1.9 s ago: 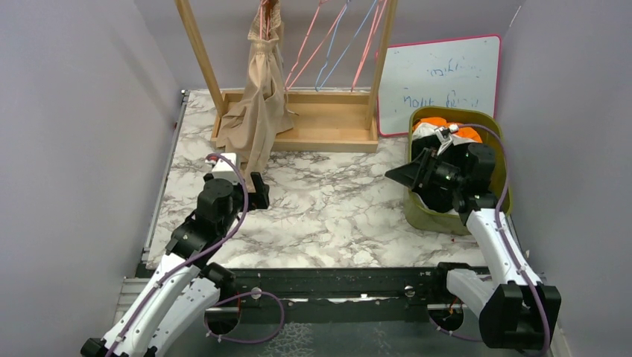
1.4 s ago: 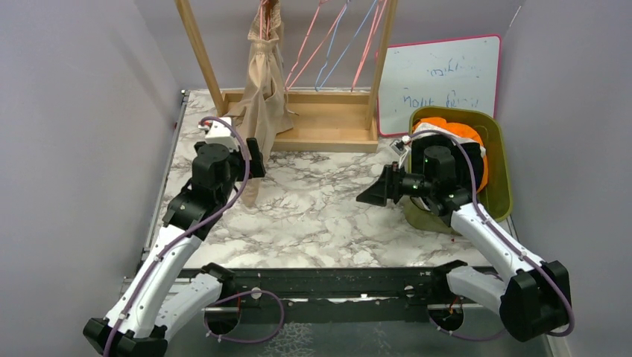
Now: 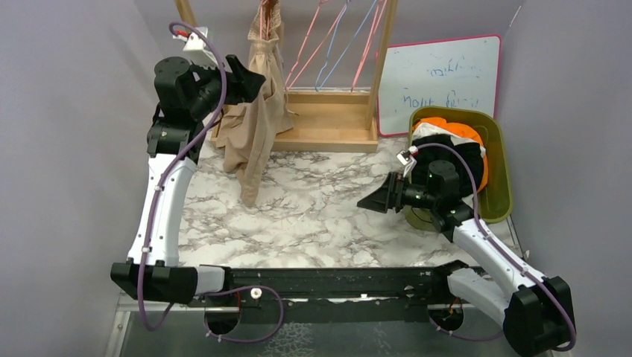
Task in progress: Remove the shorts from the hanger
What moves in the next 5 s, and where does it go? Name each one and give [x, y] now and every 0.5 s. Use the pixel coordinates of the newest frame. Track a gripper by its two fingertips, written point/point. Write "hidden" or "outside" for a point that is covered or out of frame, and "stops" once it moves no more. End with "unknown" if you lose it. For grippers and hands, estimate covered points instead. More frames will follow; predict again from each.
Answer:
beige shorts: [257, 106] [257, 106] [257, 108] [263, 104] [273, 92] [275, 97] [275, 124] [275, 151] [285, 165] [298, 172] [310, 179]
pink wire hanger: [265, 28] [265, 28] [265, 28] [269, 27] [272, 24] [267, 39] [263, 83] [260, 126] [276, 154] [301, 173] [331, 192]
robot's left gripper: [242, 75]/[262, 75] [256, 70]/[271, 70] [252, 67]/[268, 68] [260, 69]/[260, 69] [258, 70]/[258, 70] [255, 68]/[255, 68] [243, 105]/[244, 105] [250, 170]/[250, 170] [273, 208]/[273, 208] [285, 219]/[285, 219] [307, 237]/[307, 237]

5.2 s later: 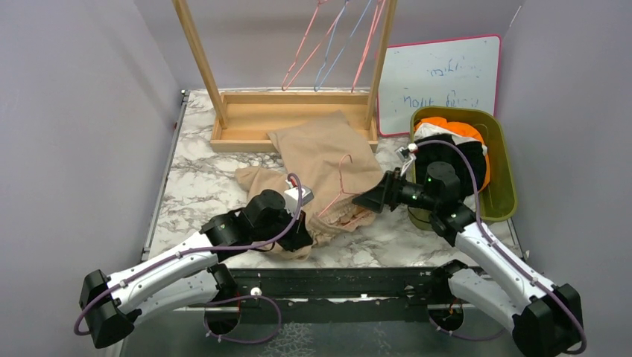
robot's left gripper: [312, 241]/[312, 241] [315, 240]/[315, 240] [316, 238]/[316, 238] [312, 227]/[323, 235] [326, 222]/[326, 222] [305, 225]/[305, 225] [306, 231]/[306, 231] [311, 241]/[311, 241] [313, 246]/[313, 246] [301, 221]/[308, 223] [312, 214]/[330, 224]
robot's right gripper: [353, 200]/[363, 195] [332, 197]/[342, 198] [334, 191]/[336, 193] [336, 196]/[336, 197] [338, 198]/[338, 198] [350, 183]/[350, 183] [354, 183]/[355, 183] [356, 177]/[356, 177] [353, 174]/[354, 174] [346, 182]/[347, 182] [340, 194]/[341, 194]

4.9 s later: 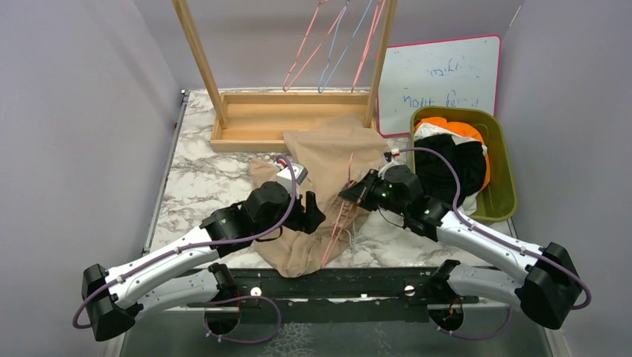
pink wire hanger: [345, 209] [342, 208] [339, 206] [339, 202] [340, 200] [326, 191] [306, 177] [290, 165] [296, 164] [328, 176] [345, 182]
robot's left gripper: [306, 209]/[325, 217] [321, 237]/[333, 246] [325, 260]/[326, 260] [316, 253]/[316, 253] [314, 253]/[314, 253] [300, 244]/[300, 244] [270, 243]/[270, 243] [255, 229]/[255, 229] [279, 224]/[279, 224] [306, 232]/[306, 232] [311, 236]/[313, 238]
robot's right gripper: [341, 193]/[342, 194] [338, 195]/[339, 195] [335, 190]/[336, 191] [340, 188]/[345, 189] [351, 186]/[370, 187] [369, 176]/[370, 176] [370, 177]/[370, 177] [356, 188]/[359, 188] [340, 200]/[351, 199] [318, 203]/[323, 205] [319, 199]/[319, 199]

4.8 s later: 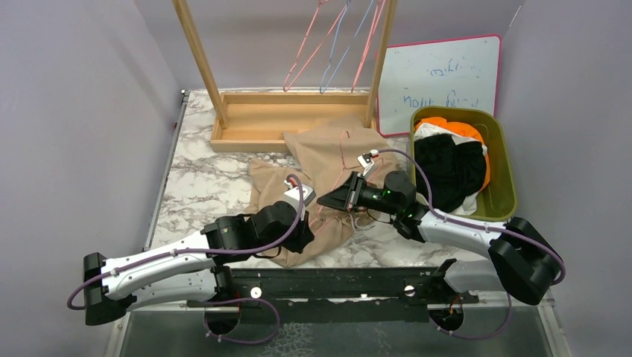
pink wire hanger: [343, 181] [349, 183] [348, 183] [331, 179] [297, 165] [276, 146] [270, 123] [270, 91] [270, 59] [273, 41] [277, 34]
robot's left gripper: [313, 236]/[313, 236] [304, 239]/[310, 243] [310, 234]/[311, 234] [302, 231]/[302, 231] [278, 224]/[278, 224] [269, 205]/[269, 205] [250, 183]/[250, 183] [245, 130]/[245, 130] [247, 108]/[247, 108] [249, 96]/[249, 96] [249, 85]/[249, 85]
robot's right gripper: [318, 199]/[319, 200] [320, 196]/[321, 196] [320, 198]/[320, 199] [318, 198]/[321, 201] [340, 187]/[351, 193] [354, 189]/[369, 195] [355, 191]/[372, 197] [355, 193]/[373, 198] [358, 195]/[377, 200] stops

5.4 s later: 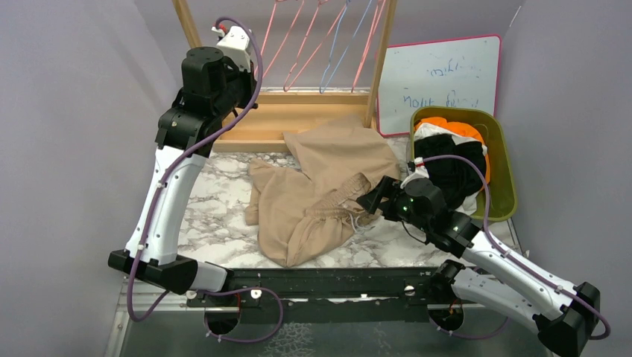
robot's left gripper: [255, 83]/[255, 83] [259, 79]/[259, 79] [257, 95]/[266, 97] [238, 108]/[267, 114] [224, 163]/[255, 164] [233, 191]/[261, 188] stops
robot's right gripper: [359, 199]/[378, 204] [358, 199]/[378, 205] [357, 200]/[377, 205] [355, 200]/[375, 205] [350, 204]/[371, 208] [343, 210]/[368, 214] [322, 202]/[347, 202] [331, 202]/[335, 201] [341, 203]/[342, 202] [317, 236]/[332, 222] [312, 228]/[327, 218]

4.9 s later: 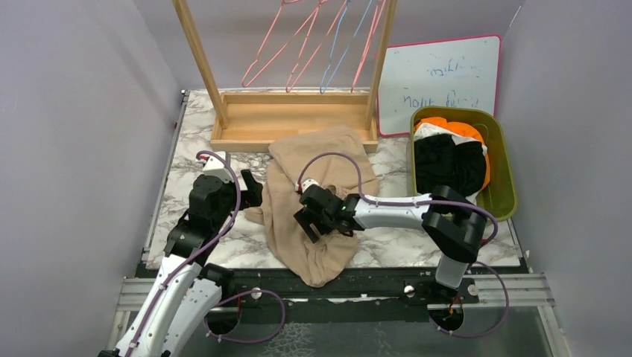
beige shorts: [316, 199] [325, 193] [365, 176] [422, 151] [467, 131] [468, 138] [455, 161] stops
robot's right gripper: [311, 233]/[330, 218] [336, 217]/[338, 216] [380, 166]/[382, 165] [430, 137]/[433, 138] [476, 117]/[479, 117] [475, 131]/[477, 131] [443, 171]/[445, 172] [443, 147]/[471, 158] [435, 146]/[457, 153] [432, 146]/[455, 153] [411, 141]/[439, 138]

